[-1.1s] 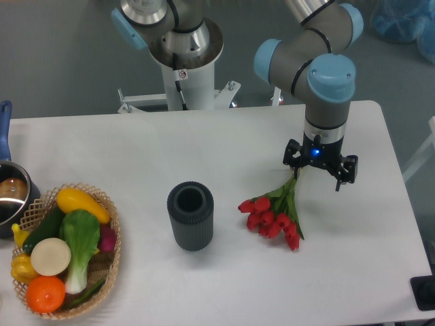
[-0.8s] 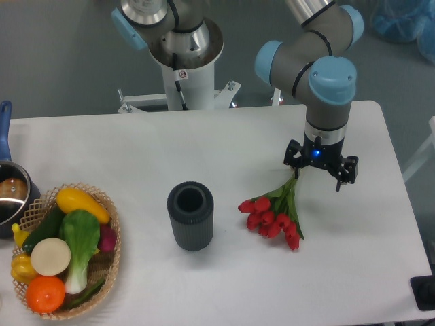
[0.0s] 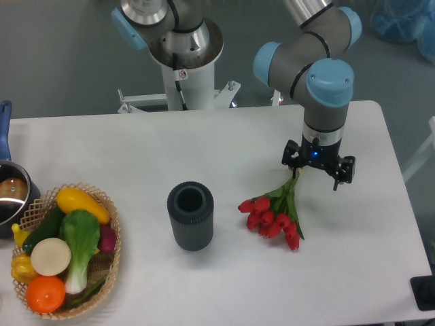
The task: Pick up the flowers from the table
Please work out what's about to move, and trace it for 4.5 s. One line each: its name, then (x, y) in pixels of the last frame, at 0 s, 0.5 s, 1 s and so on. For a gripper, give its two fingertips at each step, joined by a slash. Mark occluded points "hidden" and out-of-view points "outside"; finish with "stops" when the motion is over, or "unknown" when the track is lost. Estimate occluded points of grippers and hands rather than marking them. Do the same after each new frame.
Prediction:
bunch of red tulips: (278, 207) (278, 207) (278, 207) (278, 207) (278, 207) (278, 207) (278, 207) (280, 210) (291, 218) (312, 229)
gripper: (333, 187)/(296, 176) (336, 183)/(300, 171) (330, 180)/(298, 164) (320, 180)/(289, 165) (315, 183)/(285, 167) (309, 187)/(279, 170) (300, 184)/(286, 177) (296, 183)/(292, 181) (306, 191)/(302, 189) (322, 208)/(317, 207)

